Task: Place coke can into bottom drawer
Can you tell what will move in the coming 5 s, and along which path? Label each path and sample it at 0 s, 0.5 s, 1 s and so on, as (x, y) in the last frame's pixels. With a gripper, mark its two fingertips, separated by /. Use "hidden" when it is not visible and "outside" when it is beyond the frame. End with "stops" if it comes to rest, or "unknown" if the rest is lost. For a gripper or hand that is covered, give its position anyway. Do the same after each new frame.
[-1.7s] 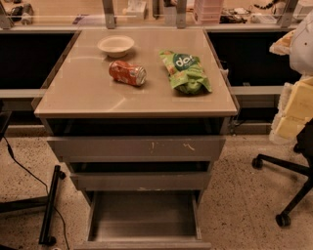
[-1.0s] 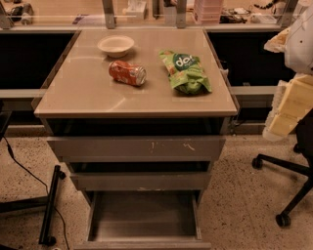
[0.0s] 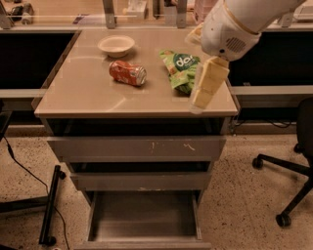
robot gripper: (195, 110)/(185, 40) (196, 105)/(187, 36) (188, 91)/(179, 27) (175, 74)/(166, 16) (169, 70)/(161, 13) (162, 71)/(155, 17) (144, 74)/(138, 24) (138, 77)/(133, 30) (133, 82)/(130, 41) (128, 85)/(126, 50) (124, 84)/(122, 56)

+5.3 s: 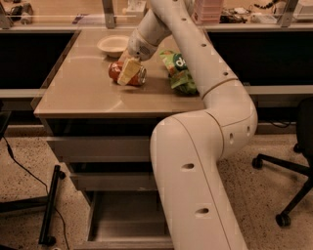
red coke can: (127, 74) (127, 75) (126, 76) (132, 73) (149, 52) (159, 37) (157, 41) (154, 33) (159, 58) (170, 106) (172, 135)
robot gripper: (121, 83)/(120, 60) (122, 82)/(121, 61) (122, 82)/(121, 63) (128, 78)/(128, 61) (142, 61)/(144, 42) (149, 47)/(152, 26) (148, 50)/(151, 29) (140, 41)/(145, 23) (144, 63)/(151, 48) (155, 108)/(164, 96) (158, 135)/(167, 124)

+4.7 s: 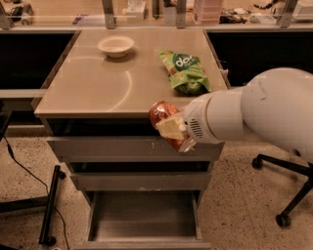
red coke can: (172, 126) (172, 139) (170, 152) (168, 164) (165, 177) (162, 183) (160, 187) (160, 189) (158, 193) (157, 198) (157, 200)
robot gripper: (157, 127)/(167, 117) (158, 139)/(167, 128) (157, 151)/(166, 141) (155, 164)/(163, 155) (153, 176)/(161, 168) (151, 180)/(158, 174) (150, 184)/(157, 178) (149, 186)/(157, 180) (149, 190)/(156, 184) (148, 193)/(155, 188) (148, 195)/(155, 189)

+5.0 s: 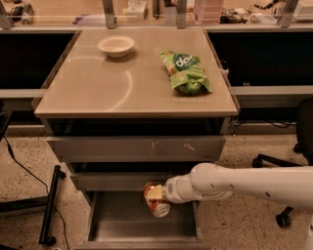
red coke can: (157, 200) (156, 204) (154, 208) (153, 210) (152, 210) (155, 212) (156, 211) (157, 209) (160, 209) (159, 210) (159, 211)
robot gripper: (148, 195)/(155, 189) (147, 199)/(153, 193) (146, 202)/(152, 197) (145, 205)/(151, 199) (144, 205)/(150, 200) (147, 208)/(153, 202) (149, 207)/(155, 202) (151, 205)/(156, 200) (154, 205)/(159, 200) (153, 206)/(158, 201) (153, 208)/(157, 201)

